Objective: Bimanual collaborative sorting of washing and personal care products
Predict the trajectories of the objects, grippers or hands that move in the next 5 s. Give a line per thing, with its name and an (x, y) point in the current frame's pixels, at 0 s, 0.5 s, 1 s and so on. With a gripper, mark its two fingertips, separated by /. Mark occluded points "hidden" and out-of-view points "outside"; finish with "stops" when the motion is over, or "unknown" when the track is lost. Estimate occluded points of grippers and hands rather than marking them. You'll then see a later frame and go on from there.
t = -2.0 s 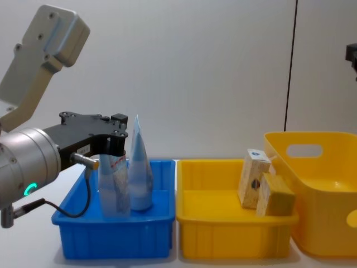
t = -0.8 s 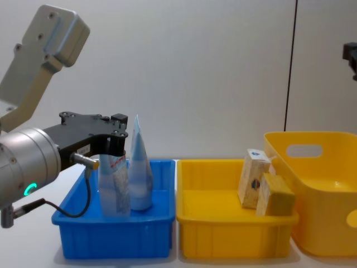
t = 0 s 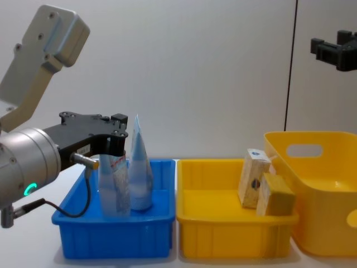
right gripper: (314, 46)/(341, 37) (288, 68)/(329, 52) (259, 100)/(296, 86) (271, 116)/(314, 108) (294, 151)/(343, 145) (307, 199)/(356, 193) (287, 216)/(334, 211) (276, 213)/(323, 208) (269, 206)/(316, 202) (263, 201)/(310, 197) (260, 199)/(306, 194)

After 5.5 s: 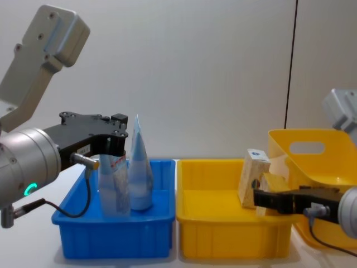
yellow and white soap box: (275, 203) (275, 203) (273, 203) (271, 204) (271, 195) (288, 147) (333, 118) (355, 117) (348, 113) (342, 109) hidden
right gripper: (257, 197)/(302, 192) (256, 197)/(297, 192) (261, 196)/(290, 192) (266, 195)/(284, 192) (267, 184)/(286, 181) (289, 134)/(307, 131) (333, 105)/(344, 102) (355, 103)/(356, 101) (348, 98)/(356, 96) (338, 94)/(356, 92) (331, 93)/(356, 90)

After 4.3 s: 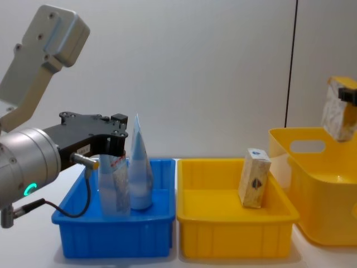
left gripper: (118, 119)/(124, 120) (114, 116)/(125, 120) (109, 114)/(128, 121) (99, 112)/(138, 126) (91, 114)/(138, 131) (85, 129)/(131, 141) (85, 143)/(129, 154) (86, 158)/(131, 167) (90, 162)/(134, 170) stops
right gripper: (341, 94)/(356, 92) (334, 93)/(356, 91) (328, 93)/(356, 89) stops

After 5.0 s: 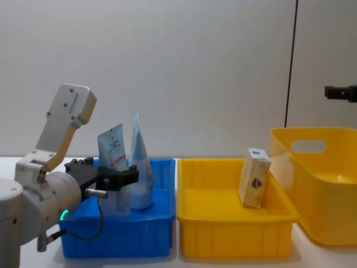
blue and white tube: (114, 178) (114, 177) (115, 177) (114, 176) (113, 176) (113, 176) (113, 176) (114, 174) (120, 159) (125, 145) (127, 119)
blue and white tube: (140, 169) (140, 169) (140, 169) (140, 169) (140, 169) (140, 169) (140, 169) (141, 168) (143, 166) stops
left gripper: (90, 162)/(134, 170) (94, 159)/(134, 166) (98, 157)/(133, 163) (106, 158)/(125, 161) (108, 158)/(124, 160) (110, 158)/(122, 160) (110, 158)/(122, 160) (112, 155)/(123, 157) (117, 141)/(129, 143) (122, 127)/(135, 129) (123, 102)/(136, 104)

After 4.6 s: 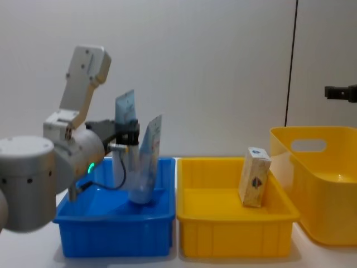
blue and white tube: (126, 142) (127, 114) (128, 86) (128, 58) (165, 33) (183, 28) (192, 32) (198, 35) (200, 35) (205, 36) (208, 38)
blue and white tube: (147, 164) (144, 165) (142, 166) stops
left gripper: (123, 124)/(136, 126) (123, 96)/(136, 98) (123, 69)/(136, 70) (123, 41)/(137, 42) (157, 12)/(171, 10) (176, 4)/(190, 2) (186, 7)/(200, 6) (193, 8)/(207, 9) (196, 8)/(210, 9) (201, 9)/(215, 9) (204, 11)/(218, 10)
right gripper: (328, 92)/(356, 89) (325, 90)/(356, 86) (322, 88)/(356, 83) (320, 86)/(356, 80) (297, 73)/(332, 65) (275, 71)/(306, 57) (253, 77)/(281, 54) (234, 80)/(260, 52) (218, 79)/(245, 52) (204, 74)/(232, 49) (193, 71)/(220, 49)

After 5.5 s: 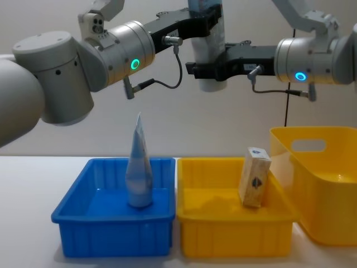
blue and white tube: (208, 39) (208, 39) (207, 39) (206, 40) (206, 40) (236, 31) (279, 28) (291, 36) (303, 43) (308, 46) (309, 50)
left gripper: (205, 12)/(219, 11) (205, 12)/(219, 12) (205, 12)/(219, 12) (198, 10)/(224, 10) (191, 9)/(231, 11) stops
right gripper: (189, 68)/(211, 51) (191, 64)/(203, 54) (191, 64)/(203, 54) (191, 65)/(203, 55) (194, 63)/(206, 53) (224, 52)/(237, 44) (268, 49)/(281, 42) (281, 56)/(295, 49) (294, 63)/(308, 55) (300, 66)/(314, 59) (300, 68)/(317, 59)

